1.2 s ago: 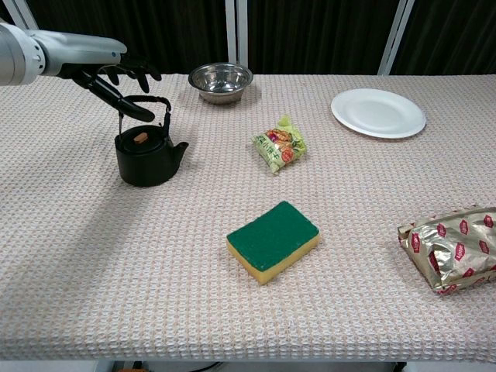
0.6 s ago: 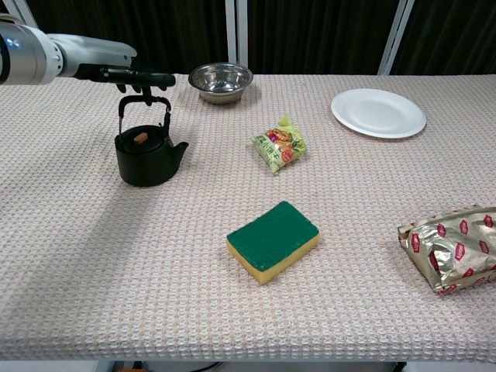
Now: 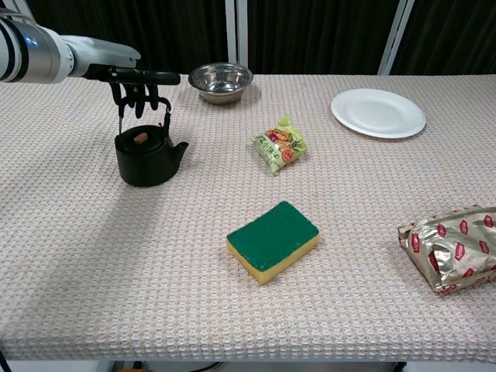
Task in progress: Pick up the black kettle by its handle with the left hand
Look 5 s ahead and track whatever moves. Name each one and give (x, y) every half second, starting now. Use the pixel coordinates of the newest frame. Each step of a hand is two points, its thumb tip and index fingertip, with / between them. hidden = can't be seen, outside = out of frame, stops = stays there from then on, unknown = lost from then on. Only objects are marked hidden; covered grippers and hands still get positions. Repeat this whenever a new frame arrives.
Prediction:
black kettle: (148, 149) (148, 150) (146, 155) (139, 163) (137, 164) (143, 150) (140, 135) (131, 108) (122, 92) (116, 84) (114, 77)
five-fingered robot hand: (179, 79)/(154, 109) (188, 78)/(160, 114) (193, 82)/(160, 121) (192, 91)/(151, 128) (190, 95)/(138, 123) (186, 100)/(128, 114) (182, 80)/(126, 93) (175, 34)/(122, 60) (169, 15)/(117, 43) (164, 27)/(113, 36) (154, 34)/(111, 30)

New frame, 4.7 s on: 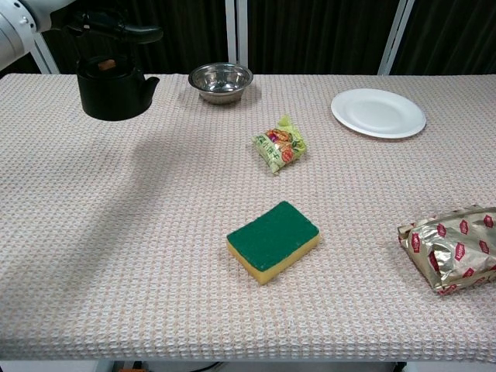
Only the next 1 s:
black kettle: (115, 81) (113, 75) (110, 69)
five-fingered robot hand: (162, 33)/(112, 33) (149, 35)/(111, 29) (141, 38)/(108, 26)

